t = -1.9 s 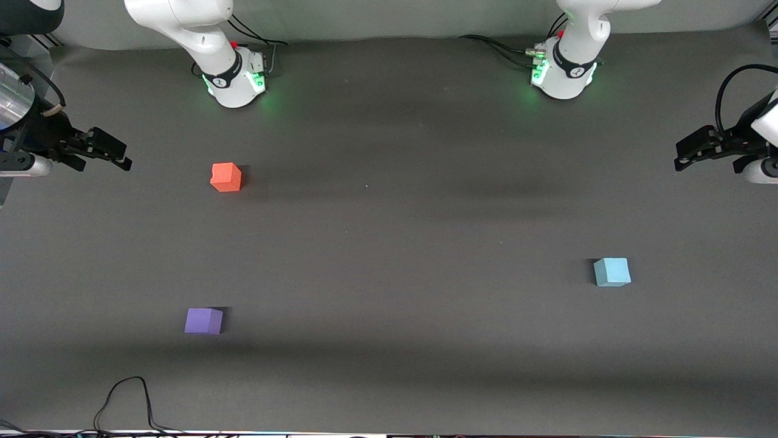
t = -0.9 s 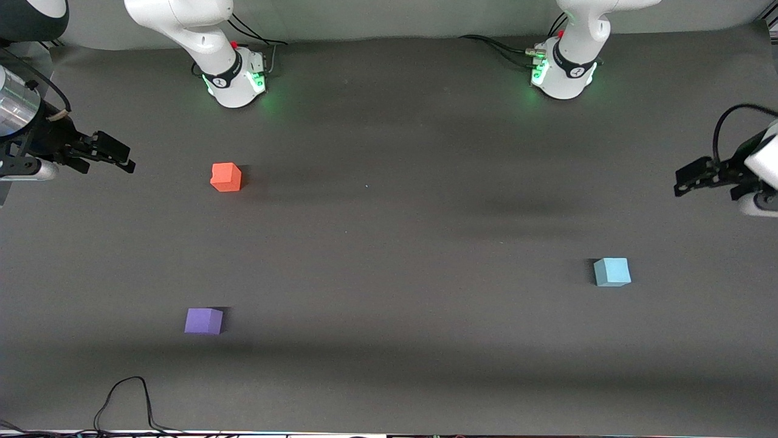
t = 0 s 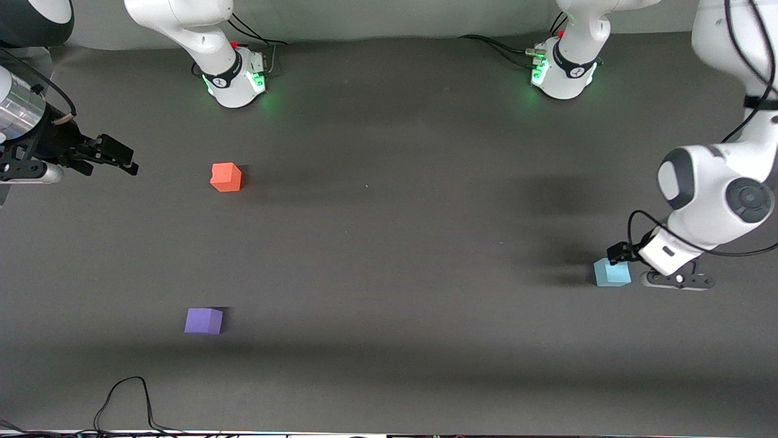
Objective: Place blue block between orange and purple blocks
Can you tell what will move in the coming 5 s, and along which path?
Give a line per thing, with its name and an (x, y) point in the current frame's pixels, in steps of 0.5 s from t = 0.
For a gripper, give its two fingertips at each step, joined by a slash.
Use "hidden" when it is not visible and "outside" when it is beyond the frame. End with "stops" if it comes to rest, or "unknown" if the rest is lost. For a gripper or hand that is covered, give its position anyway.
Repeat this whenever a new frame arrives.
light blue block: (613, 271) (613, 271) (613, 271) (632, 270) (581, 260) hidden hidden hidden hidden hidden hidden
robot's left gripper: (612, 263)/(649, 266) (595, 277)/(628, 279) (601, 281)/(621, 282) (620, 280)/(640, 281) (587, 272)/(610, 271) (441, 237)/(462, 235) (365, 218)/(384, 215) (361, 223)/(378, 221) (360, 225)/(381, 222) (359, 234)/(394, 229) (501, 262)/(541, 260)
robot's right gripper: (93, 171)/(135, 171) (93, 171)/(135, 171) (93, 171)/(135, 171) (93, 171)/(135, 171) (93, 171)/(135, 171) (93, 171)/(135, 171) (92, 171)/(134, 170) (92, 171)/(134, 170) (92, 171)/(134, 170) (100, 172)/(143, 170) (185, 193)/(228, 183)

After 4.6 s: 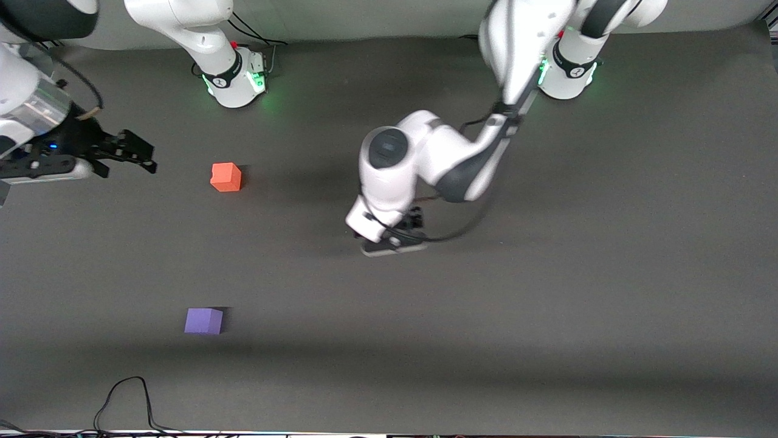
light blue block: hidden hidden hidden (371, 218) (371, 218) (371, 218) (315, 224) (258, 231) (201, 238) (218, 242) (224, 243)
robot's left gripper: (369, 239)/(406, 233) (537, 261)/(577, 259) (651, 225)/(697, 226) (679, 195)/(732, 195) (681, 174)/(737, 175) (681, 172)/(737, 173) (682, 172)/(738, 174) (682, 172)/(739, 174) (680, 174)/(736, 176) stops
robot's right gripper: (110, 173)/(153, 170) (209, 196)/(252, 186) (307, 203)/(347, 198) (340, 204)/(375, 201) (347, 208)/(378, 207) (352, 210)/(380, 210) (351, 219)/(368, 219) (278, 219)/(299, 220) (189, 229)/(209, 232) (208, 234)/(225, 236) (210, 236)/(231, 239)

